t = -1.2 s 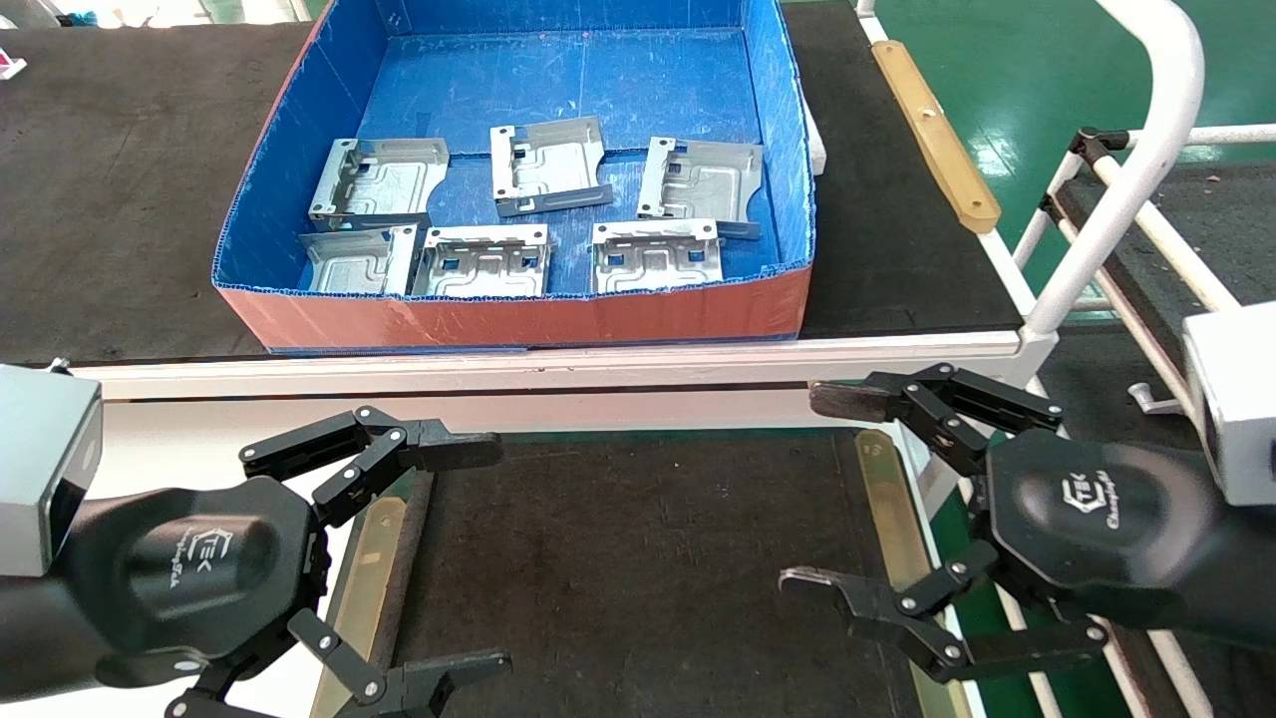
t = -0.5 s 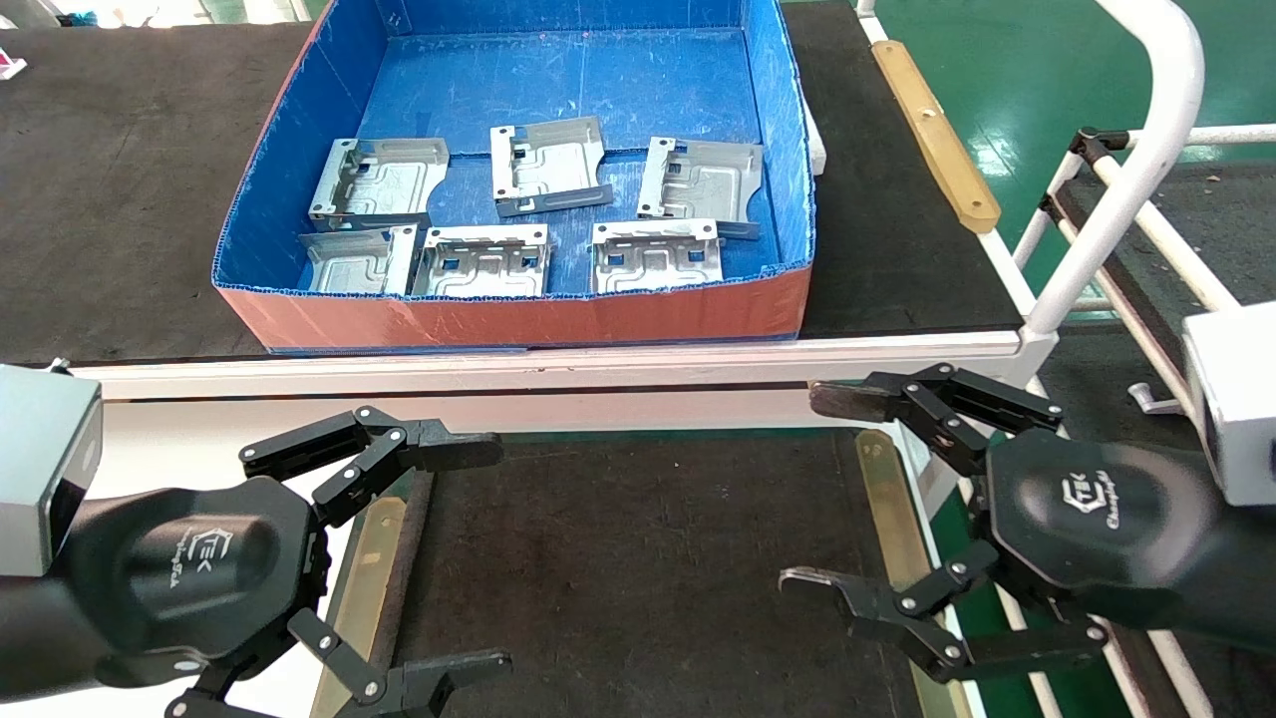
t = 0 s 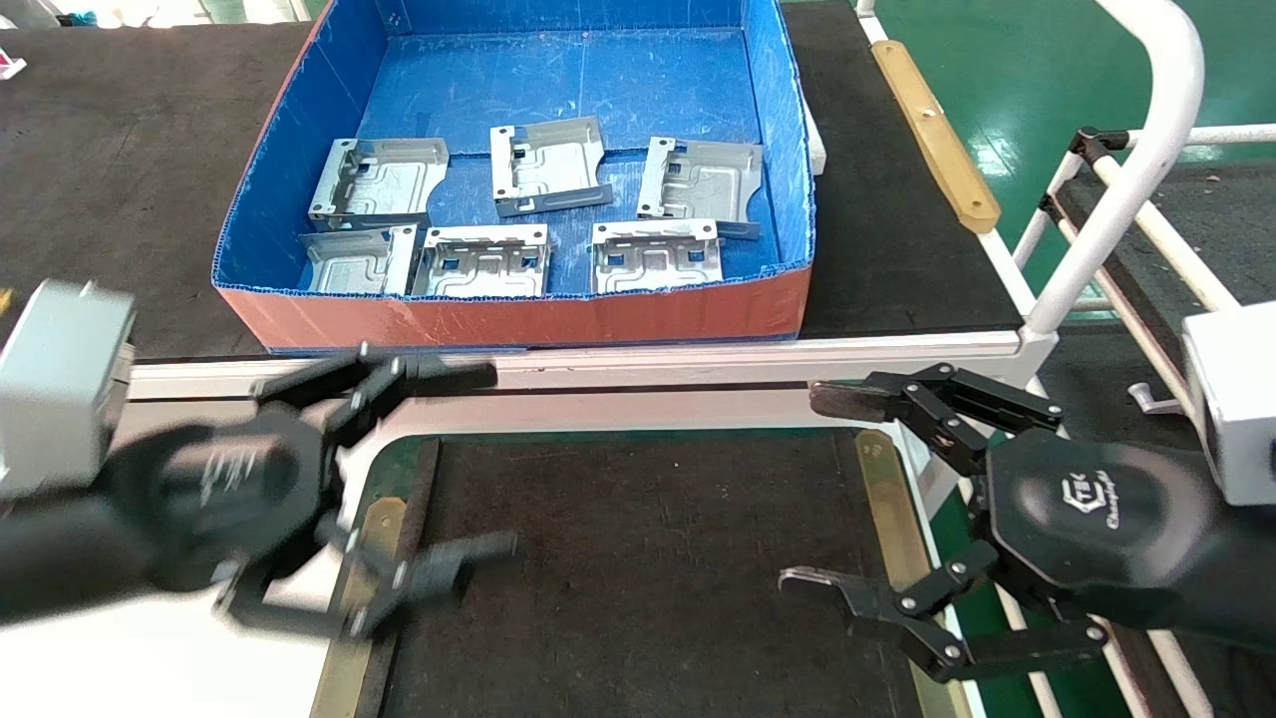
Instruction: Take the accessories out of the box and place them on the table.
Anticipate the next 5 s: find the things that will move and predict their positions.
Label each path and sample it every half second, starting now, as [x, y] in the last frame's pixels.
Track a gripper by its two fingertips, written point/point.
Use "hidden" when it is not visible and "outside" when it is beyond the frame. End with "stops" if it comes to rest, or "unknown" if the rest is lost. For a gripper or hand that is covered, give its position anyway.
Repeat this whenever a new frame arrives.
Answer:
silver metal bracket: [548, 166] [548, 166] [548, 166] [548, 166] [548, 166] [549, 166] [550, 167] [555, 170] [561, 171] [557, 137] [566, 137]
robot's left gripper: [503, 467]/[477, 344] [518, 241]/[464, 169] [525, 160]/[462, 114] [526, 152]/[460, 117] [530, 152]/[463, 121] [538, 167]/[472, 137] [537, 166]/[475, 138] [533, 161]/[487, 141] [521, 150]/[502, 142] [507, 109]/[496, 104] [511, 61]/[500, 53]
robot's right gripper: [840, 553]/[853, 415] [840, 553]/[853, 415] [840, 553]/[853, 415] [840, 553]/[853, 415] [840, 553]/[853, 415] [840, 553]/[853, 415] [837, 548]/[850, 418] [824, 525]/[834, 431] [815, 493]/[820, 455] [815, 477]/[816, 469] [815, 476]/[815, 470]

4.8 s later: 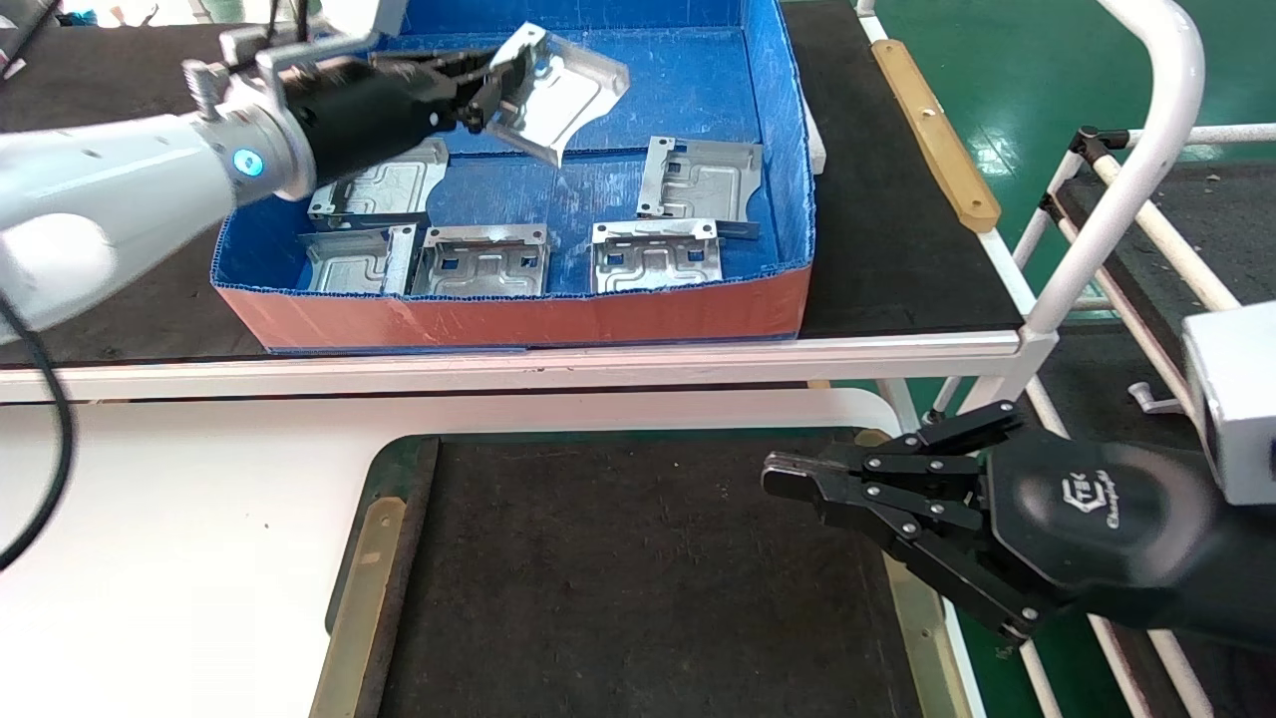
silver metal bracket: [554, 92] [583, 206] [622, 331] [669, 463] [709, 559] [734, 518] [781, 516] [803, 549] [798, 567] stops
robot's left gripper: [505, 66]/[495, 60] [530, 120]/[521, 110] [575, 289]/[569, 275] [635, 446]/[631, 430] [700, 477]/[697, 464] [721, 455]/[718, 443] [761, 462]/[758, 449] [783, 489]/[779, 477] [786, 504]/[783, 491] [786, 507]/[781, 485] [773, 503]/[755, 452]
robot's right gripper: [815, 477]/[815, 470] [815, 476]/[815, 470] [815, 476]/[815, 470] [814, 481]/[816, 466] [816, 502]/[823, 448] [829, 535]/[841, 425] [839, 551]/[852, 416] stops

